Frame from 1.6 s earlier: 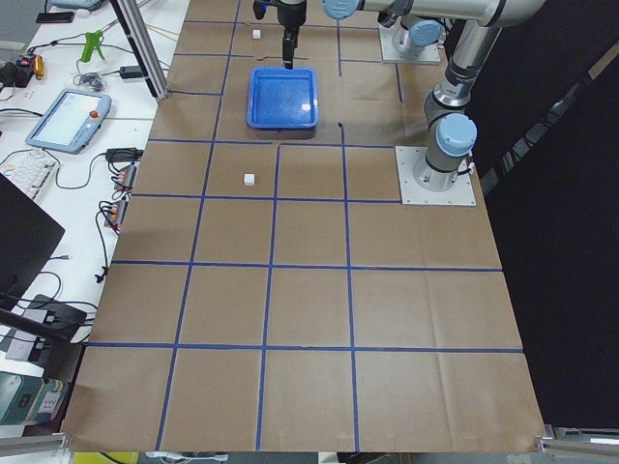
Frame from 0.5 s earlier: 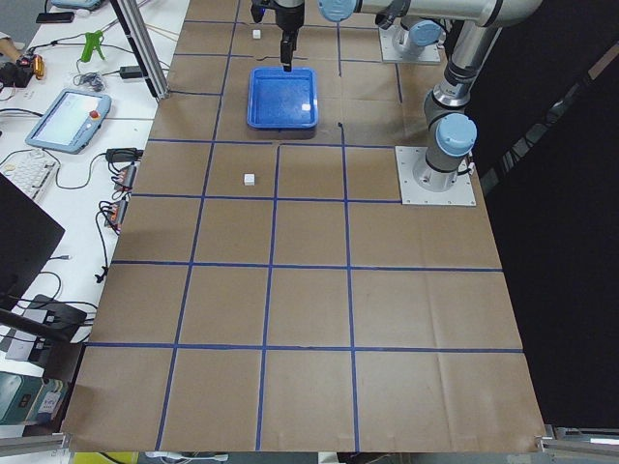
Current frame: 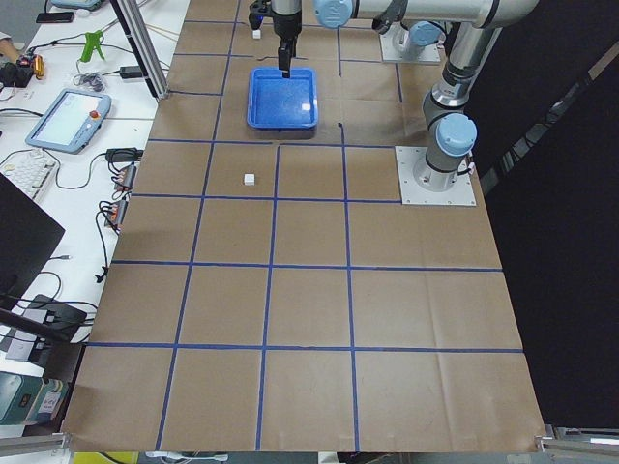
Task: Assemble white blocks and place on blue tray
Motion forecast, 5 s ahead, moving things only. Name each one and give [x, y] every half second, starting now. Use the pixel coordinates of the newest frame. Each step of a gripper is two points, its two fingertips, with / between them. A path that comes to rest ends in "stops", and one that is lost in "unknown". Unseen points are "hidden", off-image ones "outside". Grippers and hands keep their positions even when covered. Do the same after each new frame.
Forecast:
small white block: [249, 179] [249, 179] [249, 179] [249, 179] [249, 178] [250, 174] [252, 167] [260, 135] [268, 115] [276, 111] [284, 107]
robot's left gripper: [286, 79]/[291, 60] [260, 114]/[264, 95] [243, 154]/[245, 134] [243, 176]/[246, 155] [245, 188]/[248, 167] [248, 187]/[250, 174] [250, 169]/[252, 161] [254, 131]/[262, 126] [267, 114]/[276, 113] [279, 110]/[288, 110] [282, 109]/[291, 109]
robot's right gripper: outside outside outside outside outside outside [267, 2]/[247, 3] [267, 22]/[247, 22] [268, 32]/[250, 32] [270, 36]/[251, 36] [268, 37]/[253, 37]

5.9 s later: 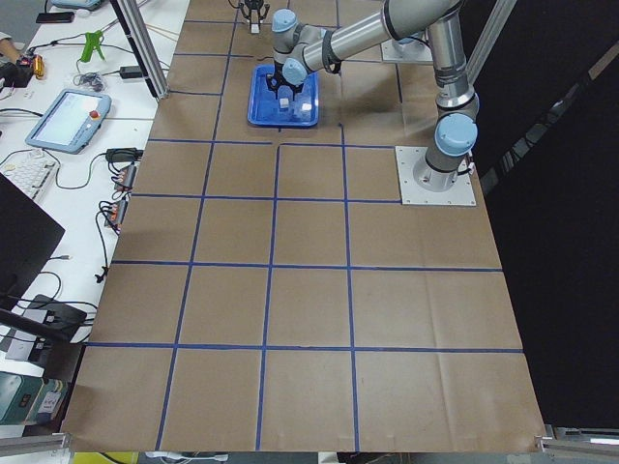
small white block: [254, 28] [261, 26] [267, 24] [273, 22] [276, 42] [278, 64] [280, 84] [282, 88] [283, 92] stops
robot's left gripper: [279, 100]/[293, 101] [274, 92]/[295, 93] [282, 76]/[305, 74] [289, 74]/[312, 68] [290, 79]/[307, 65] [291, 75]/[296, 57] stops
robot's right gripper: [261, 33]/[253, 33] [258, 20]/[251, 20] [269, 15]/[262, 14] [279, 25]/[271, 25] [282, 51]/[273, 50] [285, 76]/[277, 75] [286, 91]/[277, 89] [288, 97]/[280, 95] stops

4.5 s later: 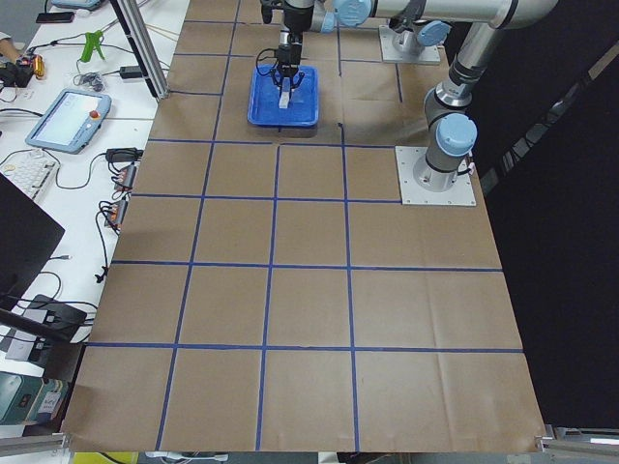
robot's right gripper: [290, 101]/[282, 100] [290, 101]/[282, 100] [290, 101]/[282, 100] [290, 102]/[282, 101] [290, 102]/[282, 101] [290, 102]/[282, 101] [290, 102]/[282, 101] [291, 102]/[282, 101] [293, 102]/[280, 100] [295, 98]/[274, 95] [289, 88]/[268, 83]

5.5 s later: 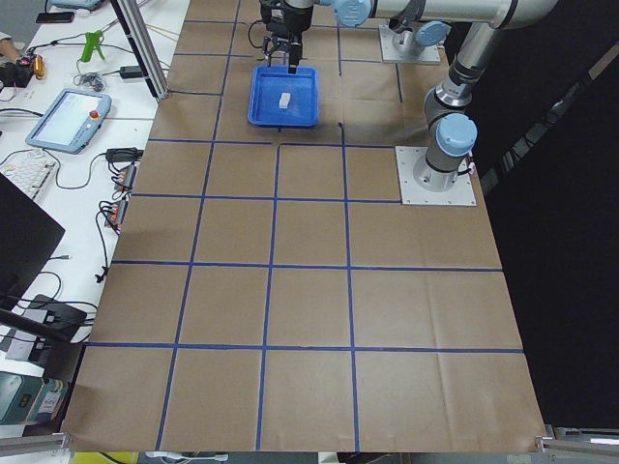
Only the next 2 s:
robot's right gripper: [293, 63]/[273, 59] [293, 39]/[277, 32] [288, 10]/outside outside outside

